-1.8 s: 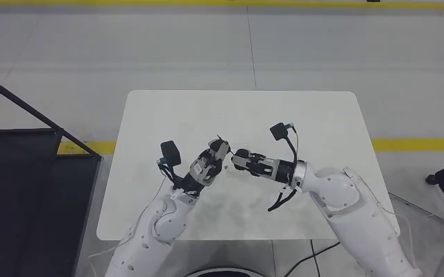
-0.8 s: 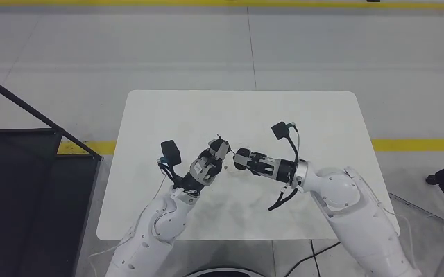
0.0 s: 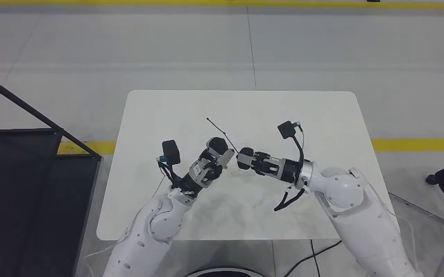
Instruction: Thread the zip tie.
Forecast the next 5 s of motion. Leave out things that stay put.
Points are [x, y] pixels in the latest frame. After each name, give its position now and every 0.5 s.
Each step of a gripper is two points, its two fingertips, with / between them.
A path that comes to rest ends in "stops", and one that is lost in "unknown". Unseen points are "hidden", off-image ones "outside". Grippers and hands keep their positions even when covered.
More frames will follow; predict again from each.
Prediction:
black zip tie: [226, 136] [232, 145] [237, 153] [236, 161] [230, 159] [225, 153] [222, 149] [222, 148] stops
robot's left gripper: [220, 138]/[233, 153] [212, 144]/[224, 171] [205, 141]/[202, 149] [209, 143]/[205, 149] [226, 153]/[203, 137] [225, 153]/[204, 147] [221, 154]/[207, 150] [217, 154]/[208, 151] [212, 152]/[211, 152] [210, 150]/[210, 150] [218, 149]/[208, 146]
robot's right gripper: [237, 156]/[237, 156] [244, 154]/[244, 154] [257, 171]/[257, 171] [255, 175]/[255, 175] [252, 176]/[252, 176] [246, 168]/[246, 168] [243, 166]/[243, 166] [243, 165]/[242, 165] [244, 164]/[243, 165] [251, 163]/[250, 163] [246, 165]/[246, 166]

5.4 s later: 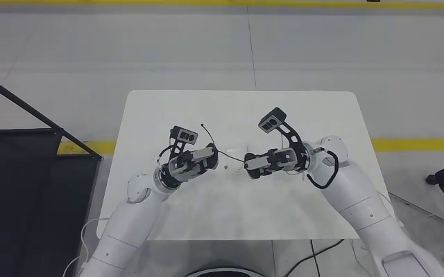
black zip tie: [221, 148] [223, 148] [224, 148] [232, 150] [238, 158] [242, 160] [244, 161] [241, 153] [241, 152] [246, 150] [251, 148]
robot's left gripper: [220, 151]/[211, 148] [221, 153]/[211, 151] [217, 150]/[216, 150] [217, 153]/[217, 152] [222, 161]/[222, 161] [221, 167]/[221, 167] [223, 167]/[223, 167] [220, 159]/[213, 160] [191, 144]/[187, 160] [180, 138]/[184, 155] [178, 136]/[188, 152]
robot's right gripper: [245, 166]/[245, 166] [245, 165]/[244, 165] [244, 165]/[243, 165] [250, 163]/[250, 163] [256, 162]/[256, 162] [263, 162]/[262, 162] [266, 161]/[266, 161] [258, 162]/[258, 162] [247, 160]/[247, 160] [246, 156]/[246, 156] [251, 159]/[252, 159]

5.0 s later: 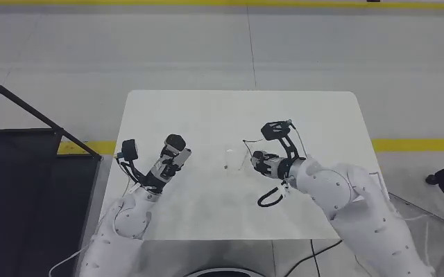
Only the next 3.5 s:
black zip tie: [251, 148] [249, 151] [246, 153] [242, 155] [240, 156] stops
robot's right gripper: [251, 159]/[252, 159] [254, 165]/[254, 165] [244, 165]/[244, 165] [238, 168]/[239, 167] [235, 172]/[240, 169] [231, 174]/[241, 169] [214, 183]/[253, 165] [231, 175]/[272, 148]

